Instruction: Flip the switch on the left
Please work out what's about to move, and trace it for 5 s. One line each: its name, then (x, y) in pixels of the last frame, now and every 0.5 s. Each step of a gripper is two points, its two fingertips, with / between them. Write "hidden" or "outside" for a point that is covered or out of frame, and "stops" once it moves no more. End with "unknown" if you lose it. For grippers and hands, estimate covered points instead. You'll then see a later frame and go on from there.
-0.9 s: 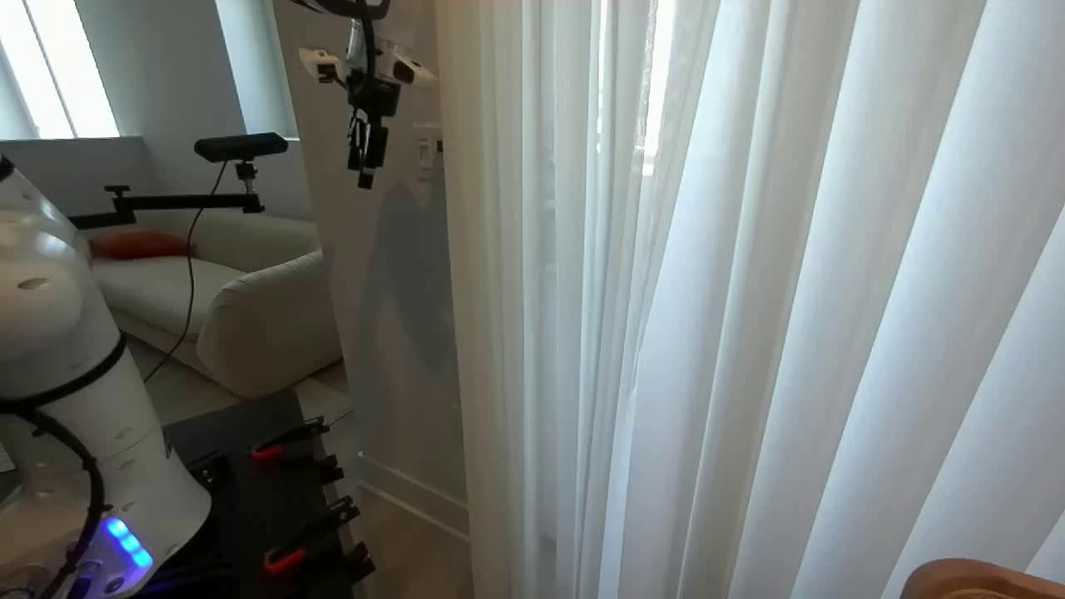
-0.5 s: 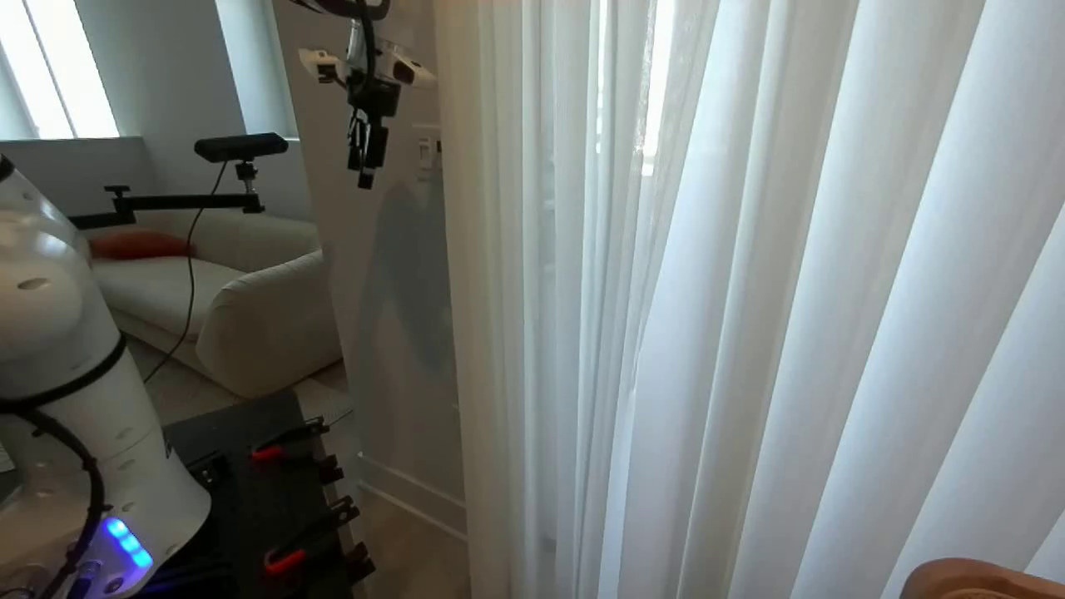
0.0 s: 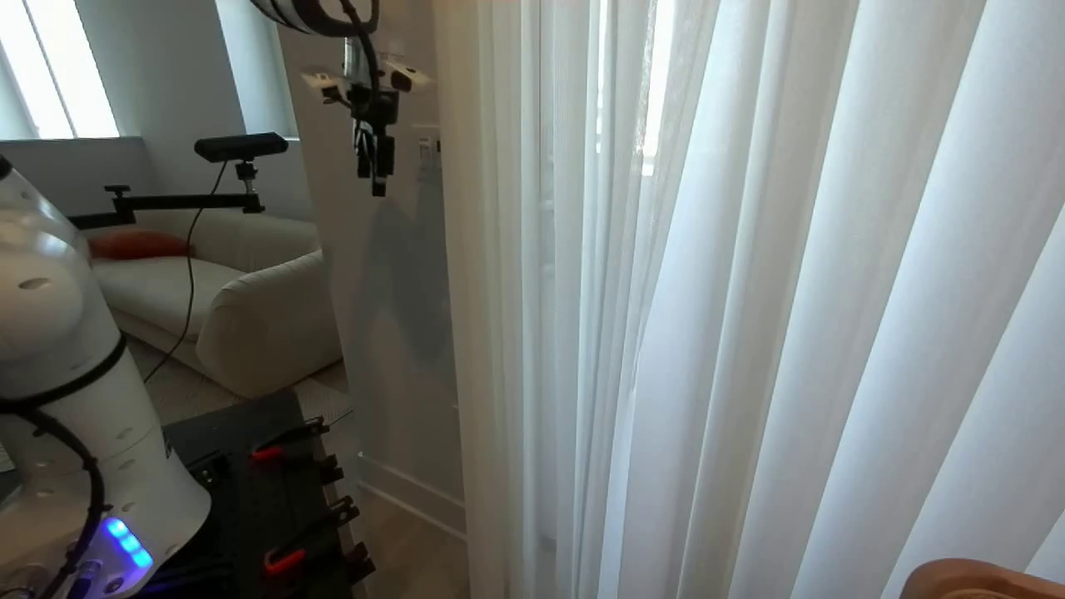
black robot gripper: (379, 195)/(363, 176) (386, 188)/(364, 173) (392, 182)/(376, 171) (398, 177)/(389, 170) (403, 171)/(400, 168) (409, 171)/(406, 169) (415, 171)/(411, 170) (418, 170)/(415, 169) (421, 170)/(418, 168) (421, 180)/(418, 177) (421, 190)/(418, 186)

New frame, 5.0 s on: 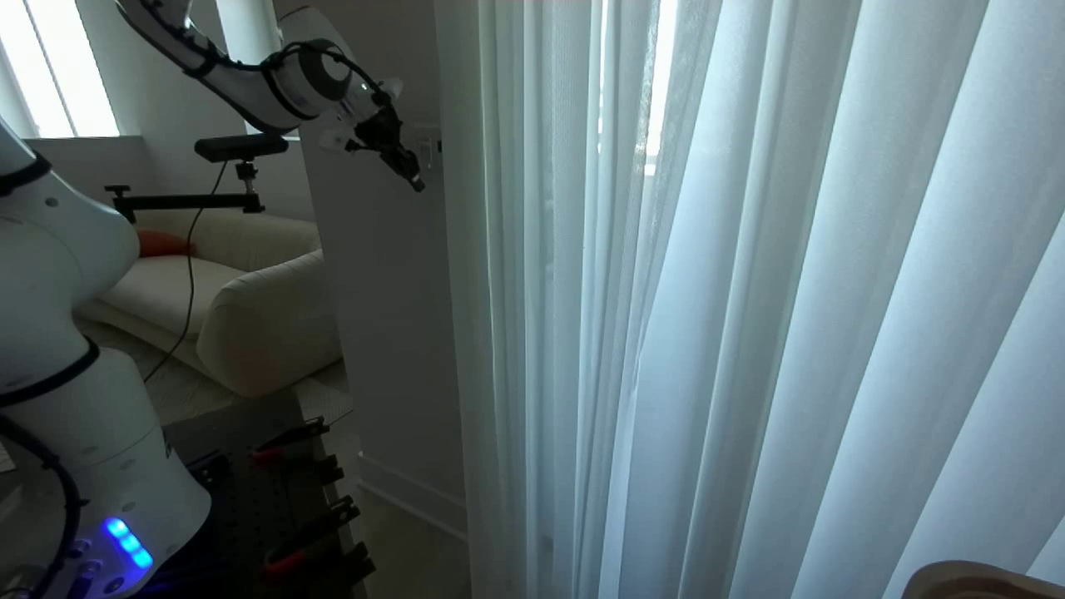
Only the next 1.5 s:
black robot gripper: (421, 190)/(418, 186) (392, 172)/(388, 168) (362, 154)/(359, 150) (343, 141)/(339, 138)

